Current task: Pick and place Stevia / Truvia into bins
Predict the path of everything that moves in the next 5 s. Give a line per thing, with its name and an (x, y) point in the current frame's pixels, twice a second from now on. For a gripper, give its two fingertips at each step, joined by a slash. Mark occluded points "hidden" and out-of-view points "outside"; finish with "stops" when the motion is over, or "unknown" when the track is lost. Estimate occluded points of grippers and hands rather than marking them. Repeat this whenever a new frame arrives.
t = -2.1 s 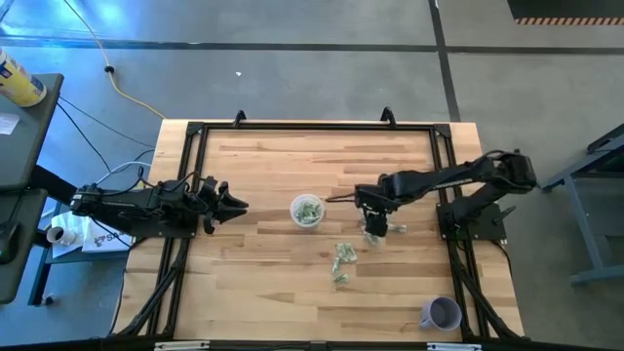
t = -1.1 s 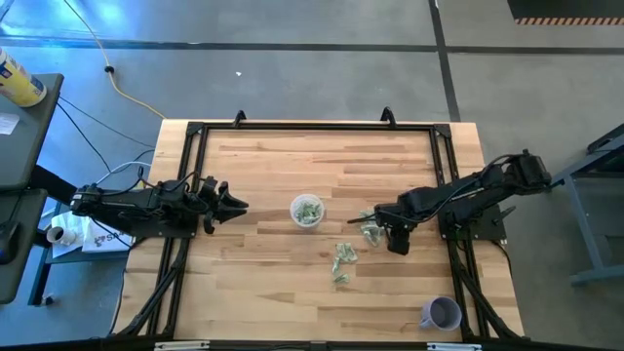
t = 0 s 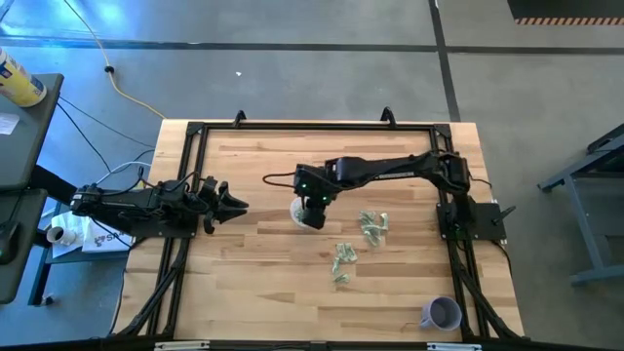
green sweetener packet 2: (384, 221) (384, 221) hidden hidden hidden hidden (308, 210) (308, 210) (308, 210) (308, 210) hidden
green sweetener packet 4: (369, 228) hidden (366, 225) (365, 226) (350, 217) (350, 217) (350, 217) (350, 217) hidden (350, 217) (350, 217)
green sweetener packet 5: (371, 229) hidden hidden hidden (359, 223) (359, 223) (359, 223) hidden hidden (359, 223) (359, 223)
robot's right gripper: (309, 207)/(309, 205) (353, 215)/(354, 199) (381, 226)/(394, 219) (386, 226)/(393, 223) (355, 193)/(355, 193) (312, 209)/(312, 208) (333, 204)/(337, 190) (363, 217)/(367, 204) (369, 216)/(371, 211) (323, 197)/(323, 197) (309, 218)/(309, 218)

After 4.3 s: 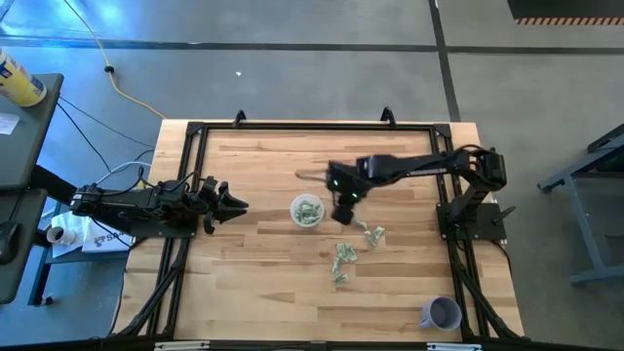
green sweetener packet 4: (350, 217) (350, 217) (350, 217) hidden hidden hidden (350, 217) hidden hidden hidden (307, 185)
robot's right gripper: (343, 206)/(343, 205) (309, 212)/(309, 212) (304, 205)/(304, 202) (345, 208)/(345, 197) (362, 229)/(365, 215) (355, 223)/(355, 222) (349, 205)/(351, 200) (347, 220)/(352, 211) (350, 218)/(351, 217) (336, 198)/(336, 198) (312, 185)/(312, 185)

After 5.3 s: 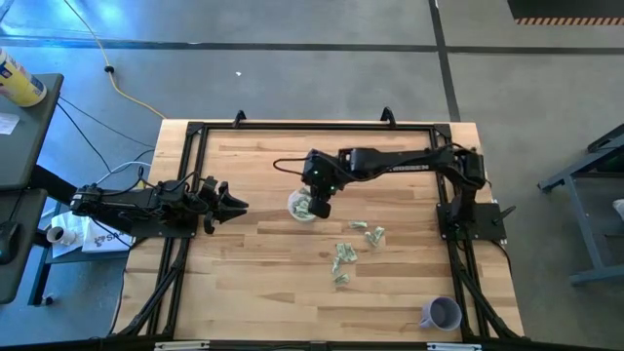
green sweetener packet 5: (359, 225) (359, 225) hidden hidden hidden (320, 188) hidden hidden (309, 207) stops
robot's right gripper: (311, 195)/(311, 195) (307, 207)/(308, 204) (346, 210)/(346, 198) (358, 227)/(358, 216) (361, 227)/(361, 226) (321, 190)/(321, 190) (303, 206)/(303, 206) (306, 203)/(307, 199) (341, 206)/(339, 197) (382, 226)/(380, 217) (383, 239)/(378, 228)

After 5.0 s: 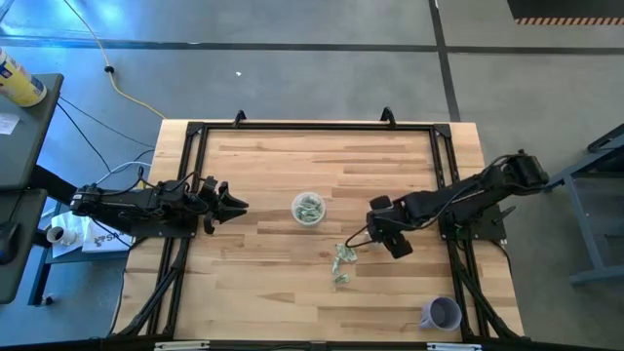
green sweetener packet 7: hidden (371, 239) (371, 239) hidden hidden hidden (309, 210) (309, 210) hidden hidden hidden
robot's right gripper: (383, 239)/(378, 228) (381, 240)/(374, 226) (381, 239)/(377, 230) (354, 219)/(354, 218) (307, 206)/(307, 206) (307, 208)/(308, 201) (355, 218)/(351, 208) (366, 222)/(360, 208) (357, 217)/(357, 215) (312, 189)/(312, 189) (310, 216)/(311, 209)

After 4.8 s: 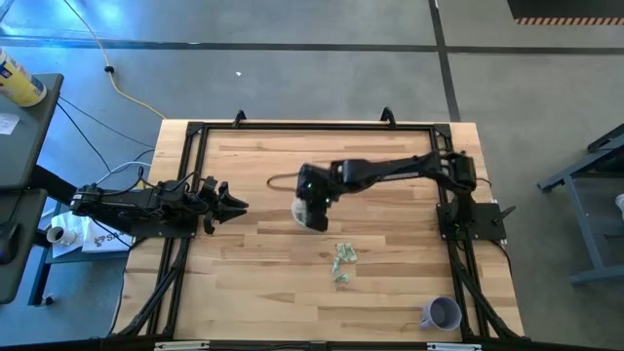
green sweetener packet 8: (350, 253) hidden hidden hidden hidden hidden (307, 205) stops
robot's right gripper: (306, 210)/(306, 207) (323, 200)/(325, 188) (347, 252)/(351, 241) (348, 252)/(353, 245) (348, 232)/(348, 231) (321, 189)/(321, 189) (311, 213)/(312, 212) (313, 217)/(315, 210) (344, 242)/(340, 230) (347, 252)/(338, 239) (349, 258)/(337, 248)

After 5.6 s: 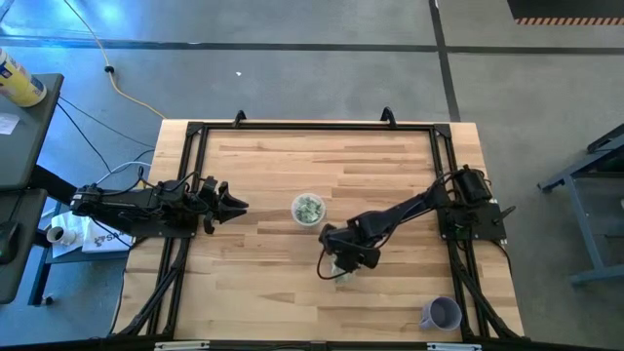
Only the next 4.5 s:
green sweetener packet 10: (335, 266) (335, 266) (335, 267) (334, 267) (334, 267) (334, 267) hidden hidden hidden (303, 210)
robot's right gripper: (347, 258)/(334, 251) (343, 249)/(339, 245) (341, 246)/(341, 246) (308, 214)/(309, 212) (314, 208)/(314, 196) (347, 250)/(338, 239) (340, 271)/(328, 262) (337, 265)/(328, 258) (322, 242)/(322, 242) (307, 205)/(307, 204)

